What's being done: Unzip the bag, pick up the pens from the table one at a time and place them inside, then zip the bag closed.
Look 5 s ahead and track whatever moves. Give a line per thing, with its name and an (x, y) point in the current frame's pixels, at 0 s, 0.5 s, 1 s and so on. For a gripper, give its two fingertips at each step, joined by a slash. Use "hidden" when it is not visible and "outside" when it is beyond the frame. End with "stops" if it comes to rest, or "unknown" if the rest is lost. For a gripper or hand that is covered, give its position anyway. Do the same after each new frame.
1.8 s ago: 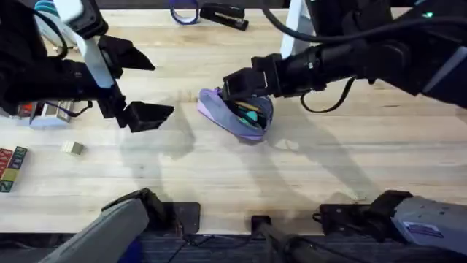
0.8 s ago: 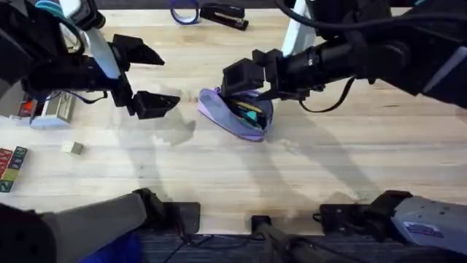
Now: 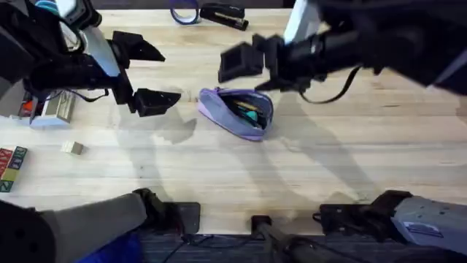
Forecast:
robot's right gripper: (223, 78)/(255, 87) (231, 29)/(274, 42) (218, 37)/(258, 47) (213, 33)/(252, 44) (210, 48)/(247, 58) (203, 66)/(239, 77) (197, 89)/(231, 95) (198, 93)/(231, 100) (207, 95)/(223, 99) (216, 95)/(216, 95) (215, 95)/(216, 95)

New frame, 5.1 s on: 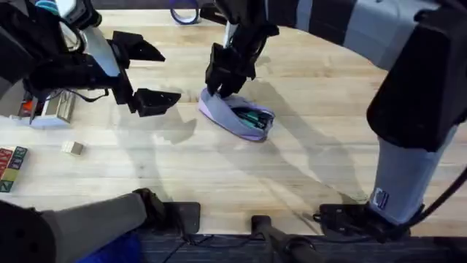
purple and grey zipper pencil bag: (236, 115) (236, 108) (235, 102) (235, 103) (235, 104) (233, 108) (236, 113) (236, 113) (236, 113) (234, 116) (232, 118)
robot's right gripper: (215, 94)/(215, 94) (217, 84)/(217, 84) (220, 72)/(221, 72) (221, 72)/(221, 72) (219, 74)/(220, 74) (217, 83)/(217, 83) (219, 89)/(219, 89) (219, 91)/(219, 91) (219, 91)/(219, 91) (213, 92)/(227, 90) (202, 92)/(238, 89)

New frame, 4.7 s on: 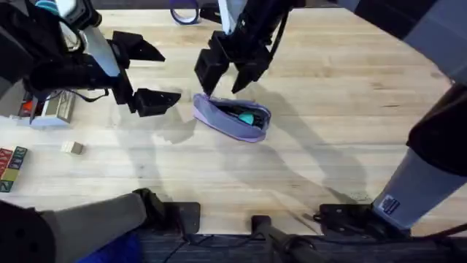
robot's right gripper: (210, 91)/(231, 89) (202, 92)/(238, 89) (202, 91)/(237, 88) (185, 65)/(223, 75) (199, 60)/(235, 79) (198, 67)/(232, 84) (190, 75)/(225, 90) (189, 87)/(222, 100) (193, 90)/(216, 99) (200, 92)/(208, 96) (204, 94)/(205, 94)

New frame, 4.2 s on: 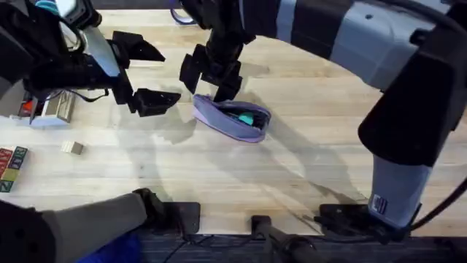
robot's left gripper: (165, 60)/(179, 92) (165, 60)/(179, 92) (165, 60)/(179, 92) (165, 60)/(179, 92) (165, 60)/(179, 92) (165, 60)/(179, 92) (166, 58)/(180, 91) (167, 56)/(182, 88) (191, 78)/(197, 107) (195, 81)/(199, 110) (208, 85)/(209, 112)
robot's right gripper: (195, 91)/(214, 98) (204, 94)/(204, 94) (205, 94)/(205, 94) (209, 89)/(209, 89) (212, 78)/(212, 78) stops

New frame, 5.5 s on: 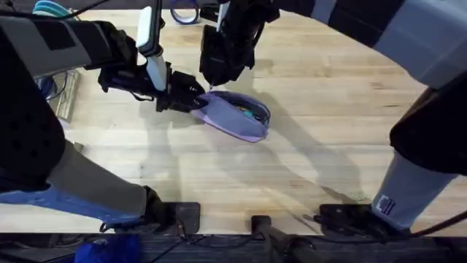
robot's left gripper: (207, 100)/(207, 100) (207, 100)/(207, 100) (207, 100)/(207, 100) (207, 100)/(207, 100) (208, 101)/(208, 101) (210, 100)/(210, 100) (211, 101)/(211, 101) (210, 101)/(210, 102) (210, 101)/(210, 102) (210, 102)/(210, 102) (209, 88)/(210, 114)
robot's right gripper: (213, 80)/(213, 80) (218, 83)/(218, 83) (238, 91)/(238, 91) (256, 95)/(256, 95) (271, 95)/(272, 95) (290, 89)/(290, 89) (294, 90)/(294, 90) (307, 120)/(307, 120) (305, 124)/(305, 124) (305, 91)/(313, 91) (297, 79)/(340, 78)

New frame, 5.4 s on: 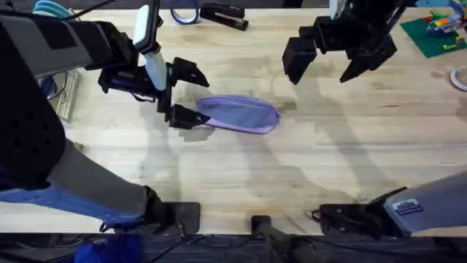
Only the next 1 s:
robot's left gripper: (209, 86)/(210, 115) (200, 76)/(204, 109) (173, 65)/(191, 94)
robot's right gripper: (297, 79)/(340, 78) (300, 84)/(343, 82) (305, 88)/(348, 83)

